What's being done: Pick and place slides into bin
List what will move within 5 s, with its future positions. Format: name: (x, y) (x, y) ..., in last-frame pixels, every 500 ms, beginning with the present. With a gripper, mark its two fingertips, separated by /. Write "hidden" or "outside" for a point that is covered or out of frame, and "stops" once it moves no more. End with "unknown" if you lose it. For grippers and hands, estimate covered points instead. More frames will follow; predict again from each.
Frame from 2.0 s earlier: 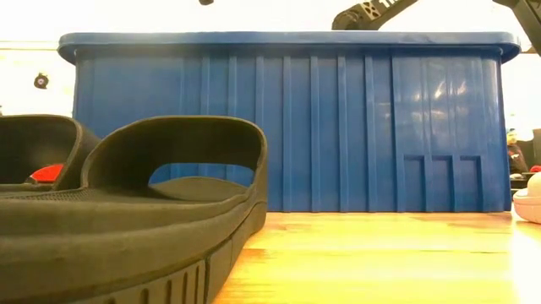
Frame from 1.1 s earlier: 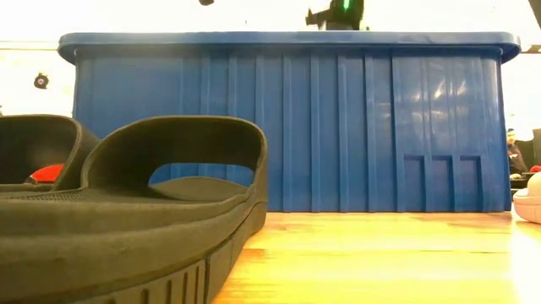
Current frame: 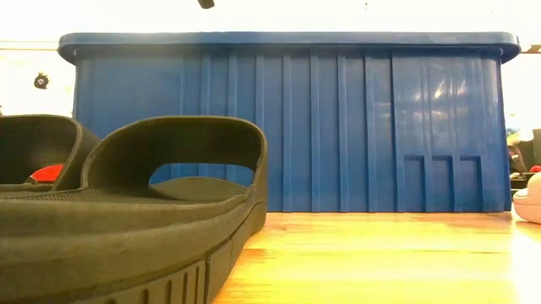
pink slide: (533, 199) (533, 199) (533, 199) (532, 199) (527, 159) (504, 72) (427, 45) (351, 17) hidden hidden hidden
right gripper: outside outside outside outside outside outside outside outside (351, 101)/(359, 101) (347, 134)/(355, 134) (344, 150)/(353, 150)

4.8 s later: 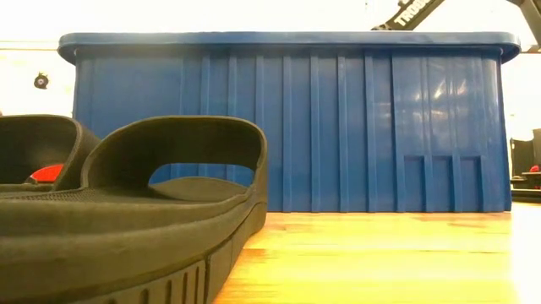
right gripper: (345, 148)/(353, 148) (342, 154)/(353, 154) (334, 154)/(362, 154) (330, 142)/(359, 142) (328, 137)/(358, 137) (326, 126)/(356, 126) (319, 94)/(347, 94) outside outside outside outside

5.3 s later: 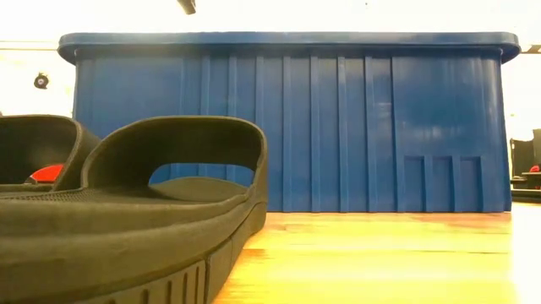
right gripper: outside outside outside outside outside outside (354, 78)/(363, 78) (337, 114)/(347, 114) (331, 125)/(340, 125) (324, 127)/(345, 127) (321, 115)/(347, 115)

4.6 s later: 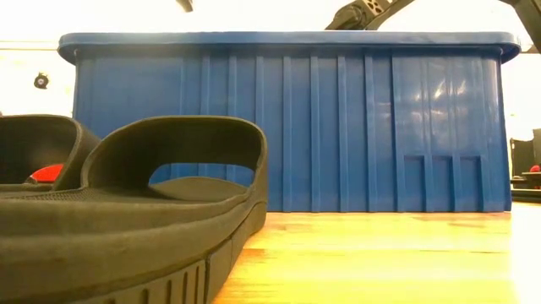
right gripper: (323, 127)/(347, 127) (320, 112)/(347, 112) (318, 97)/(347, 97) (309, 68)/(335, 68) outside outside outside outside outside outside outside

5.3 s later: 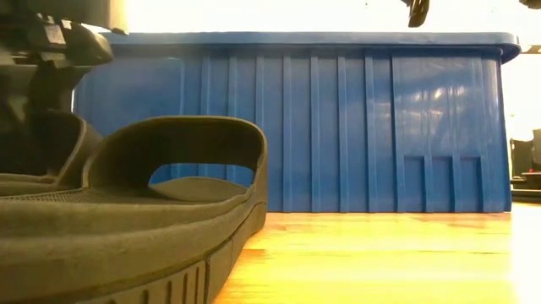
left gripper: (35, 167)/(49, 160) outside outside outside (258, 103)/(267, 101) (257, 128)/(270, 126) (254, 134)/(275, 132) (251, 140)/(280, 138) (249, 134)/(283, 132) (249, 110)/(281, 107) (249, 86)/(280, 82)

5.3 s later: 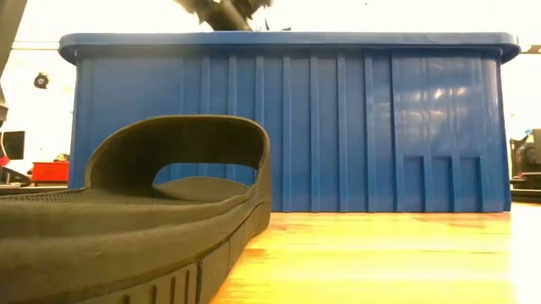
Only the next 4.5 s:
black slide: (137, 211) (137, 211) (137, 211) (137, 211) (136, 211) (131, 208) (203, 132) (275, 57) (319, 12) hidden
left gripper: (249, 72)/(279, 68) outside outside outside (182, 146)/(199, 140) (201, 159)/(207, 154) outside outside outside (266, 97)/(275, 95)

